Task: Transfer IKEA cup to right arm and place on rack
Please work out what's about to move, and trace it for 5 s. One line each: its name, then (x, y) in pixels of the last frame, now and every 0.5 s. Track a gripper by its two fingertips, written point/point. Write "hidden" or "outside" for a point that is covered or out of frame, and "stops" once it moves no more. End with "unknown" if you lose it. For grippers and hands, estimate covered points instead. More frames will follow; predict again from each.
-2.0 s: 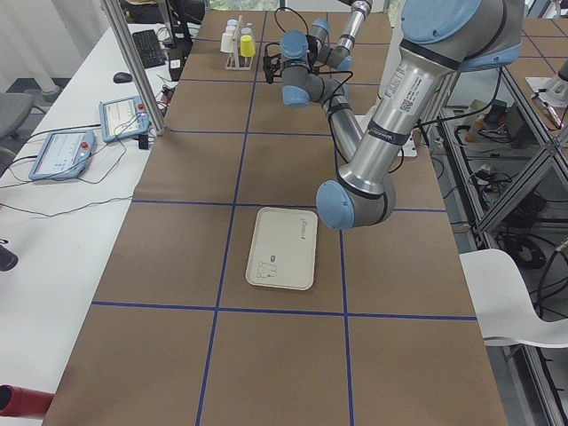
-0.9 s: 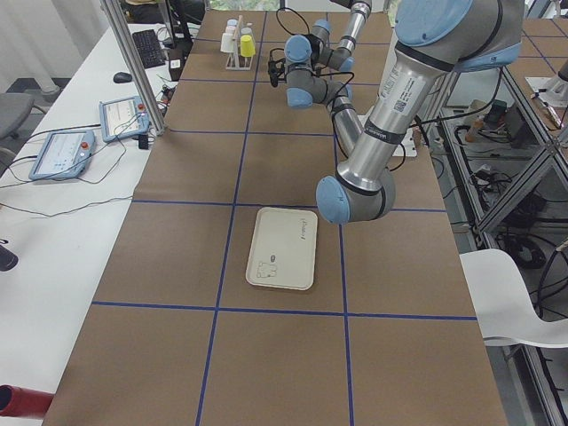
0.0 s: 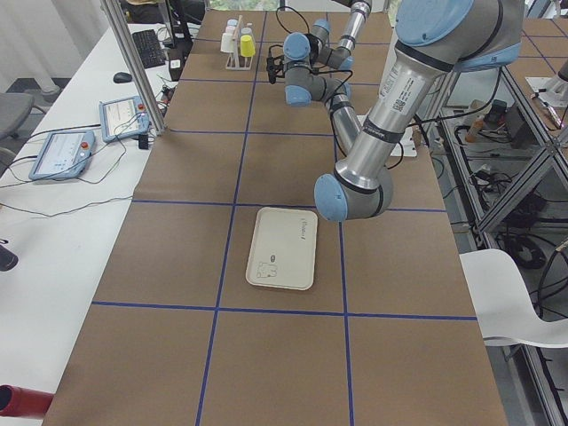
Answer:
light blue IKEA cup: hidden hidden hidden (269, 49) (265, 29) (263, 12) hidden hidden hidden hidden hidden
robot's left gripper: (296, 89)/(295, 78) (287, 101)/(285, 79) (275, 126)/(276, 106) (267, 161)/(272, 142) (261, 181)/(268, 162) (256, 193)/(266, 174) stops
robot's right gripper: (301, 88)/(287, 83) (295, 90)/(282, 84) (285, 78)/(273, 72) (278, 53)/(267, 49) (273, 37)/(262, 32) (271, 6)/(260, 1) outside outside outside outside (251, 2)/outside

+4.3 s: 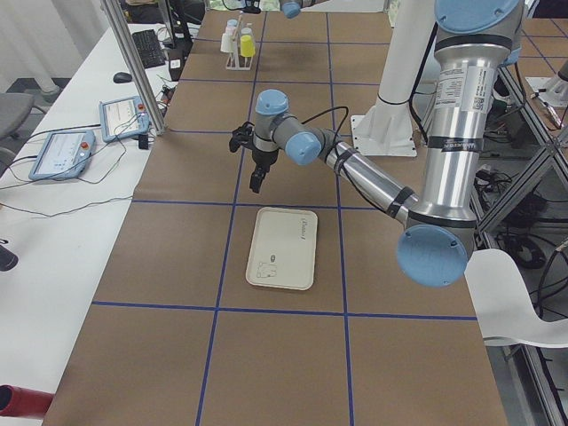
light blue IKEA cup: hidden hidden hidden (249, 11) (249, 14) (248, 18) (248, 21) (248, 23) (249, 25) stops
robot's right gripper: outside (250, 1)/outside (253, 4)/(242, 2) (255, 5)/(244, 4) (254, 7)/(243, 6) (252, 9)/(241, 9) (252, 10)/(241, 10) (252, 13)/(242, 13) (254, 13)/(240, 14) (252, 13)/(238, 13) (258, 9)/(243, 5)

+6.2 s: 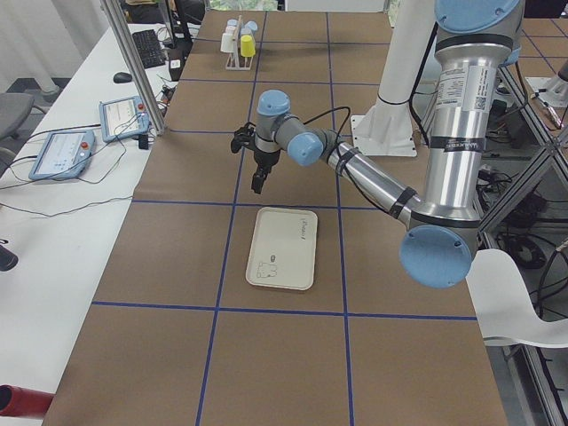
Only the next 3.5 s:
robot's left gripper: (258, 193)/(267, 175) (252, 224)/(266, 204) (248, 278)/(261, 250) (264, 319)/(275, 287) (265, 330)/(276, 297) (269, 333)/(279, 300) (270, 333)/(281, 300) (273, 336)/(284, 302)
robot's right gripper: (280, 8)/outside (288, 11)/(287, 3) stops

